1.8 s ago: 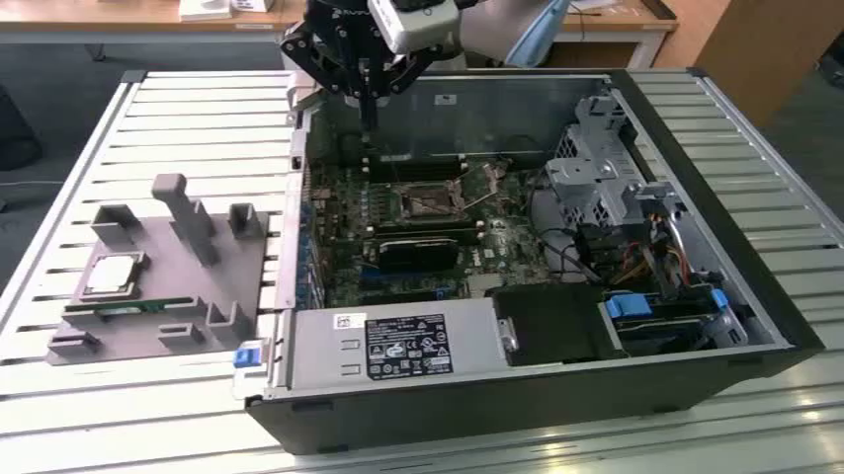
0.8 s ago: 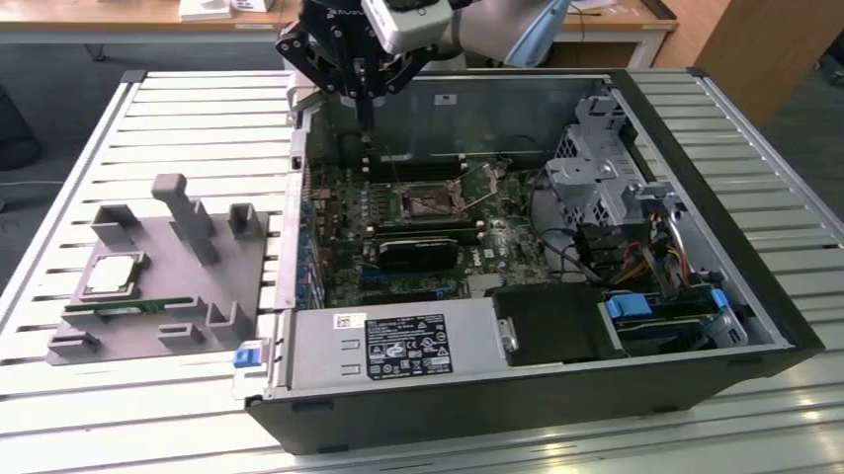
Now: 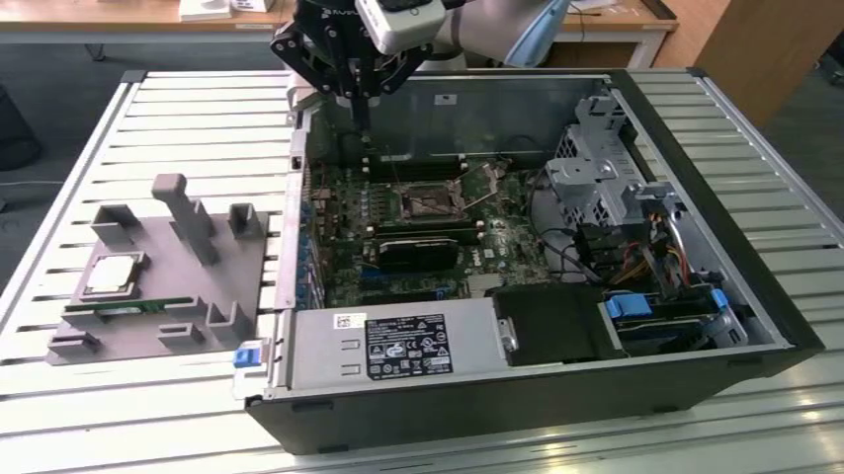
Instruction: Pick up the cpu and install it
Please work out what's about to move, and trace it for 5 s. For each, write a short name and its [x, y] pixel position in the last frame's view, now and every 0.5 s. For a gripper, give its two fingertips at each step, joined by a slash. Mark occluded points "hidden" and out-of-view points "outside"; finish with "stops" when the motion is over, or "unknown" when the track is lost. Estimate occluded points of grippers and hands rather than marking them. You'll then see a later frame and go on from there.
gripper: [364, 136]/[363, 136] [362, 136]/[361, 136] [361, 136]/[360, 136] [359, 136]/[359, 136] [358, 136]/[357, 136] [356, 136]/[355, 136] [353, 136]/[353, 136] [351, 136]/[351, 136] stops

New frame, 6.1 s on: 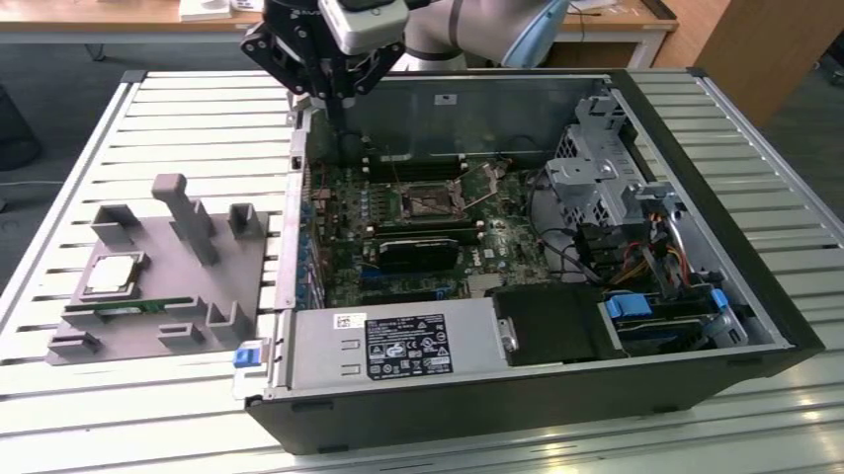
gripper: [341, 137]/[340, 137] [338, 137]/[338, 137] [336, 137]/[335, 137] [334, 137]/[333, 137] [331, 137]/[330, 137] [329, 137]/[328, 137] [326, 137]/[325, 137] [323, 137]/[323, 137] [321, 137]/[320, 137] stops

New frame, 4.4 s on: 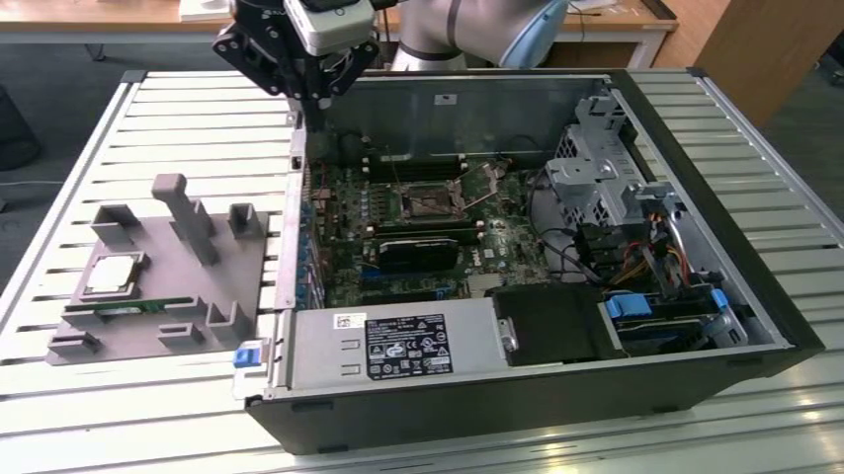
gripper: [319, 137]/[318, 137] [316, 138]/[316, 138] [314, 138]/[313, 138] [311, 138]/[311, 138] [309, 138]/[308, 138] [306, 138]/[306, 138] [304, 138]/[303, 138] [301, 138]/[300, 138] [298, 138]/[298, 138] stops

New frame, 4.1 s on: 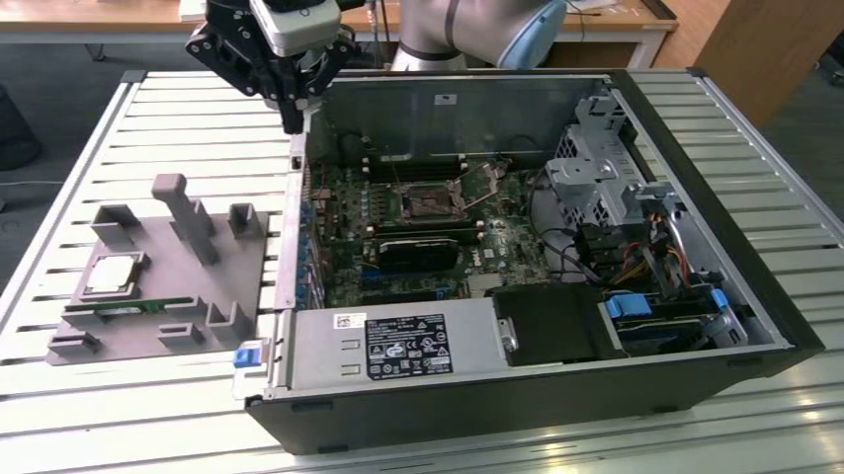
gripper: [298, 138]/[297, 138] [295, 139]/[295, 139] [293, 139]/[292, 139] [290, 139]/[290, 139] [287, 139]/[286, 139] [284, 139]/[283, 139] [280, 139]/[280, 139] [276, 139]/[275, 139] [272, 140]/[271, 140] [268, 140]/[267, 140] [264, 140]/[263, 140]

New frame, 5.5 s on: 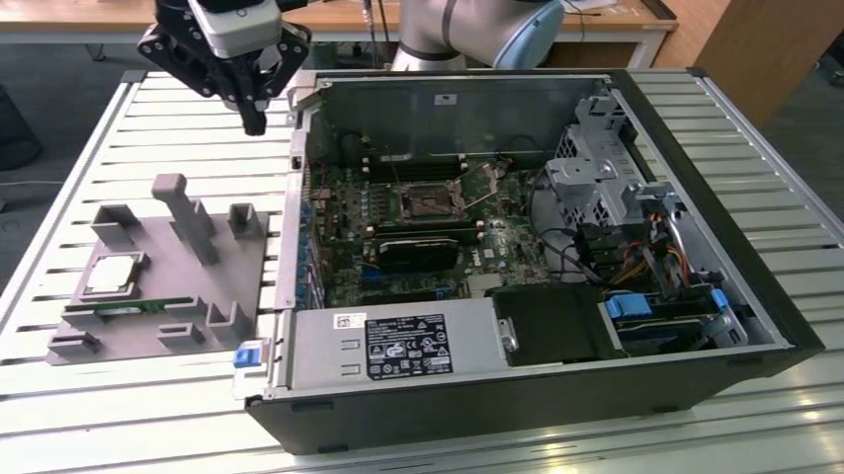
gripper: [260, 140]/[260, 140] [256, 140]/[256, 140] [253, 140]/[252, 140] [249, 140]/[248, 140] [245, 141]/[244, 141] [241, 141]/[240, 141] [237, 141]/[236, 141] [233, 141]/[232, 141] [229, 141]/[229, 141] [225, 141]/[225, 141] [221, 142]/[221, 142]

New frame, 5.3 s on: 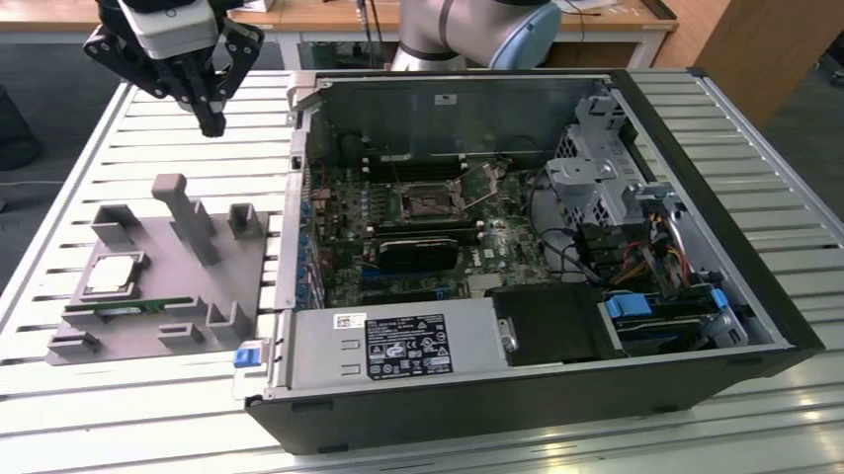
gripper: [219, 142]/[218, 142] [215, 142]/[214, 142] [211, 142]/[210, 142] [207, 142]/[206, 142] [203, 142]/[203, 142] [199, 142]/[199, 142] [196, 143]/[195, 143] [192, 143]/[191, 143] [188, 143]/[187, 143] [184, 143]/[183, 143] [180, 143]/[179, 143]

